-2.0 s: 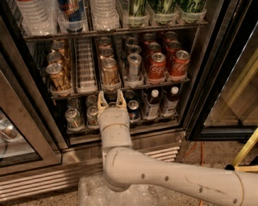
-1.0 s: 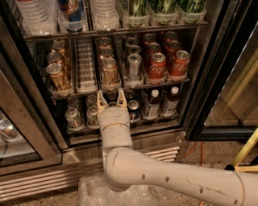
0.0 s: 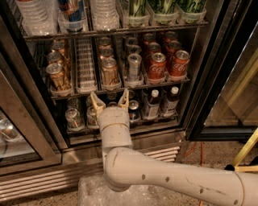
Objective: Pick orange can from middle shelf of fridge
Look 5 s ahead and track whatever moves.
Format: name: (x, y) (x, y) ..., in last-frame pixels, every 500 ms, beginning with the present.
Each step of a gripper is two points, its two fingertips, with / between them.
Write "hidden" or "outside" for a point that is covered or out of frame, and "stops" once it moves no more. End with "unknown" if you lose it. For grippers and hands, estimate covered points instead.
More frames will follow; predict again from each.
robot gripper: (92, 93)/(127, 89) (94, 92)/(125, 88) (95, 91)/(124, 88) (93, 91)/(127, 87) (90, 90)/(133, 86) (91, 87)/(133, 84) (94, 84)/(131, 82) (98, 81)/(127, 79) (101, 80)/(123, 78) (101, 80)/(123, 78) (98, 80)/(124, 77)

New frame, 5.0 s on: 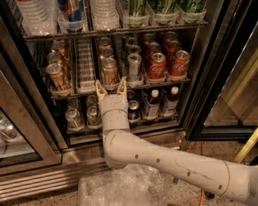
orange can: (110, 72) (110, 72) (110, 72) (110, 72) (110, 72) (112, 71) (112, 71) (112, 71) (110, 72) (110, 70) (110, 65)
robot gripper: (98, 80)/(124, 77) (94, 80)/(120, 77) (92, 80)/(119, 76) (96, 76)/(122, 74) (99, 72)/(124, 71) (101, 68)/(124, 67) (101, 68)/(123, 67) (101, 68)/(122, 67) (100, 69)/(121, 68) (99, 67)/(122, 66) (98, 64)/(121, 62)

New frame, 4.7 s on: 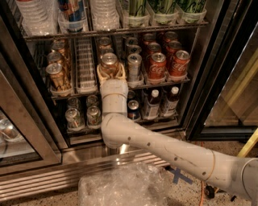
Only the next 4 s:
orange can: (110, 67) (109, 64) (106, 57) (103, 49) (106, 57) (111, 68) (117, 78) (124, 104) (125, 127)
orange can: (107, 62) hidden hidden hidden hidden hidden (109, 72) stops
orange can: (105, 50) (105, 50) hidden hidden hidden hidden (106, 60) stops
robot gripper: (99, 65)/(121, 64) (98, 63)/(121, 61) (94, 55)/(118, 52) (90, 47)/(115, 45) (93, 55)/(119, 52) (97, 66)/(125, 64) (102, 78)/(130, 76) (108, 100)/(140, 99) (106, 122)/(142, 120)

